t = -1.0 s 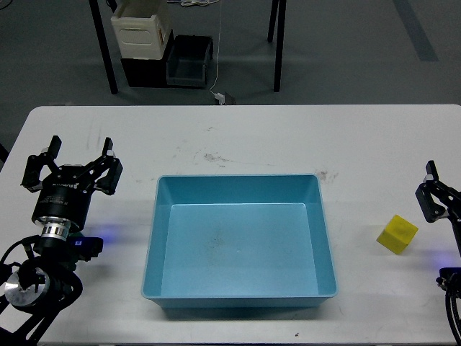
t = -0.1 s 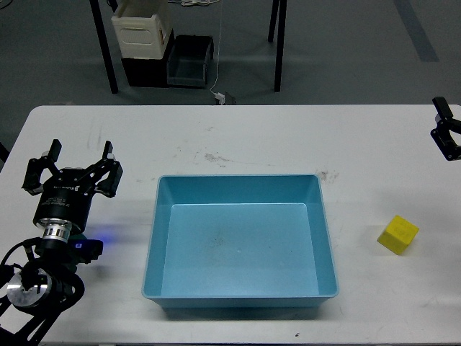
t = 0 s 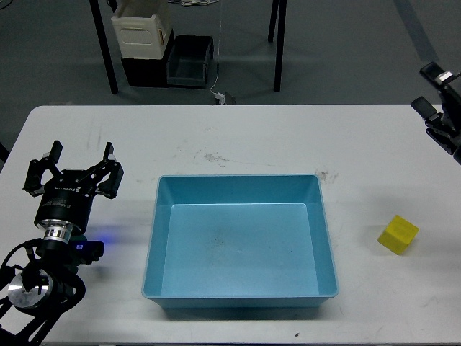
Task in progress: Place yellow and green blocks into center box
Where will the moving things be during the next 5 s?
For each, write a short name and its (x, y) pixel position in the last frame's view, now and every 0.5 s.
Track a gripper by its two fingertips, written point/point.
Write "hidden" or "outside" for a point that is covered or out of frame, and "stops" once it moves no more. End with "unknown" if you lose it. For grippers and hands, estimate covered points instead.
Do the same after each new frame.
yellow block: (398, 234) (398, 234) (398, 234) (398, 234) (397, 235) (395, 237) (392, 232) (309, 128) (258, 202) (249, 229) (245, 241)
left gripper: (58, 141)/(109, 143) (58, 143)/(110, 145) (63, 146)/(113, 146) (63, 146)/(113, 146) (64, 149)/(114, 149) (66, 152)/(116, 151) (64, 152)/(115, 151) (50, 155)/(100, 151) (32, 151)/(84, 146) (11, 121)/(38, 117) outside
right gripper: (416, 102)/(425, 67) (408, 190)/(437, 161) (401, 235)/(420, 197) (397, 237)/(417, 203) (386, 244)/(405, 212) (380, 249)/(396, 220) (379, 240)/(396, 216) (295, 139)/(315, 110) (247, 215)/(256, 184) (232, 229)/(245, 194) (205, 199)/(224, 164)

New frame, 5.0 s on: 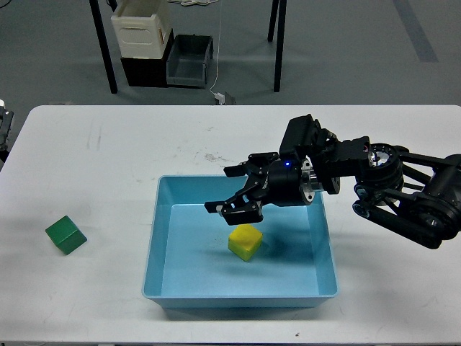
green block: (66, 235) (66, 235) (66, 235) (66, 235) (66, 235) (67, 236) (67, 237) (121, 155) (199, 198) (200, 229) (211, 241)
left gripper: outside (37, 101)/(52, 115) (87, 170)/(113, 195) (71, 205)/(94, 235) (58, 207)/(74, 239) (61, 217)/(82, 242) (60, 228)/(77, 247) (112, 149)/(129, 168) (193, 187)/(204, 213) (201, 213)/(206, 242) (233, 185)/(250, 218)
right gripper: (205, 207)/(224, 171) (299, 147)/(319, 120) (432, 138)/(448, 113) (443, 148)/(459, 125) (442, 156)/(458, 133) (443, 158)/(460, 134) (445, 159)/(460, 135) (448, 163)/(460, 139) (449, 169)/(460, 145) (450, 170)/(460, 146) (442, 156)/(460, 132)

